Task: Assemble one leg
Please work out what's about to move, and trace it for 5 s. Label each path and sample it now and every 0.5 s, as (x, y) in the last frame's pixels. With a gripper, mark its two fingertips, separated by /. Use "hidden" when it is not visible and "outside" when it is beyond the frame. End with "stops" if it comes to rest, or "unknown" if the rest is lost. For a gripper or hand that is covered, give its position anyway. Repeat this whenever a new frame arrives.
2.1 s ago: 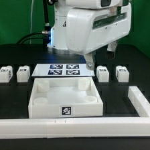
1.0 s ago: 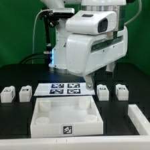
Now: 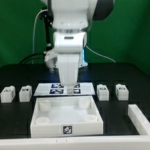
white square tabletop: (67, 117) (67, 117) (66, 118) (64, 120) (70, 121) (86, 123) (104, 124) stops
gripper: (71, 92)/(72, 83) (64, 111)/(64, 99) (63, 108)/(63, 103) (63, 106)/(63, 105) (63, 106)/(63, 105) (88, 110)/(88, 108) (98, 111)/(98, 109) (98, 115)/(96, 105) (99, 117)/(96, 104) (102, 106)/(103, 94) (115, 86)/(125, 78)

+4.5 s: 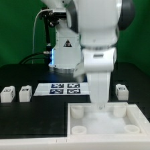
white table leg with tags: (122, 92) (122, 92) (122, 92) (122, 92) (122, 92) (122, 92) (122, 92) (122, 92) (124, 92) (125, 88) (127, 80)
gripper: (102, 106)/(103, 94) (115, 86)/(125, 78) (114, 84)/(132, 79) (118, 86)/(139, 83) (116, 84)/(137, 82) (116, 88)/(136, 86) (116, 91)/(136, 89) (116, 94)/(136, 92) (122, 93)/(131, 92) (122, 93)/(131, 92) (123, 82)/(133, 80)

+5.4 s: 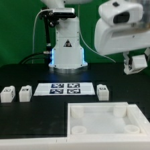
white table leg with tags: (136, 65) (134, 67) (138, 57) (140, 71) (138, 93) (135, 101) (131, 110) (131, 109) (129, 107) (132, 108) (133, 110)
gripper: (131, 63)/(142, 61) (128, 60)/(140, 58) (134, 47)/(148, 45) (132, 52)/(146, 50) (134, 83)/(149, 80) (135, 91)/(148, 88) (123, 102)/(137, 100) (122, 100)/(136, 97) (123, 99)/(136, 97) (124, 99)/(137, 97) (126, 102)/(139, 100)

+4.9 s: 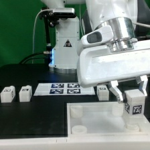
white table leg with tags: (134, 109) (132, 112) (131, 113) (131, 113) (131, 113) (131, 113) (131, 113) (134, 113) (133, 113) (133, 113) (134, 113)
gripper: (127, 101)/(140, 99) (125, 105)/(138, 102) (117, 106)/(145, 101) (117, 106)/(145, 101) (125, 94)/outside (120, 100)/outside (120, 107)/(149, 97) (125, 106)/(144, 100) (127, 104)/(143, 103) (126, 103)/(140, 104) (134, 101)/(142, 106)

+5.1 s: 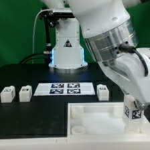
white table leg with tags: (133, 113) (130, 112) (130, 112) (130, 112) (131, 113) stops
gripper: (134, 101)/(141, 107) (126, 102)/(148, 109) (120, 107)/outside (117, 113)/(148, 106) (123, 110)/(139, 110) (122, 110)/(131, 113) (122, 108)/(127, 114) (118, 104)/(142, 111) (115, 109)/(147, 107) (122, 110)/(142, 107) (123, 108)/(135, 111)

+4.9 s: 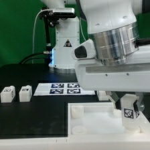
white table leg with tags: (131, 113) (132, 114) (133, 114) (133, 114) (133, 114) (132, 114) (134, 114) (134, 115) (134, 115) (134, 115) (132, 115)
gripper: (123, 109)/(136, 110) (130, 106)/(135, 112) (125, 106)/(140, 112) (116, 109)/(147, 109) (118, 112)/(145, 109) (126, 110)/(139, 111) (134, 109)/(139, 114) (131, 107)/(144, 114) (122, 110)/outside (122, 113)/(149, 110) (126, 111)/(140, 113)

